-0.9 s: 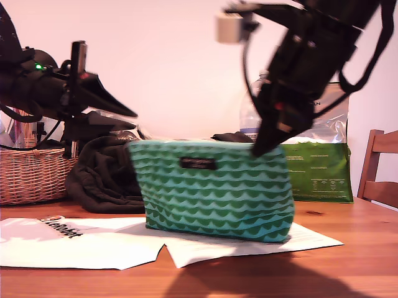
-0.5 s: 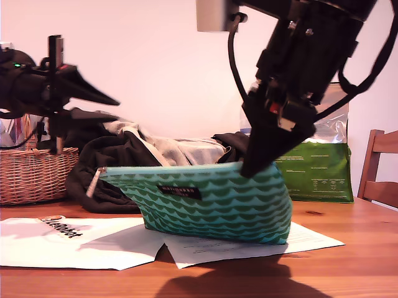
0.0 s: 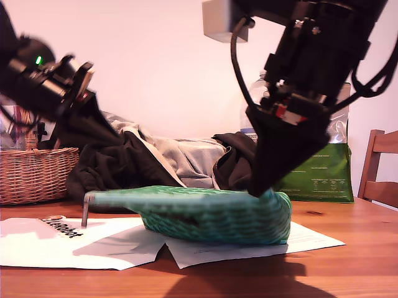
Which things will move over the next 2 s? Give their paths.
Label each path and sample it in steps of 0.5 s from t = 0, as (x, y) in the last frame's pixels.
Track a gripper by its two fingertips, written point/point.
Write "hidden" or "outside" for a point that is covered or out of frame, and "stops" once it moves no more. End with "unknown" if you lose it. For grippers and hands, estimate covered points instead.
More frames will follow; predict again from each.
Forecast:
green patterned zipper pouch: (203, 214) (195, 232) stops
robot's left gripper: (123, 146)/(123, 145) (112, 114)/(112, 114) (107, 87)/(107, 87) (75, 83)/(75, 83) (36, 63)/(36, 63)
robot's right gripper: (250, 196)/(255, 180) (263, 207)/(270, 196) (213, 100)/(213, 100) (266, 98)/(267, 98) (335, 51)/(335, 51)

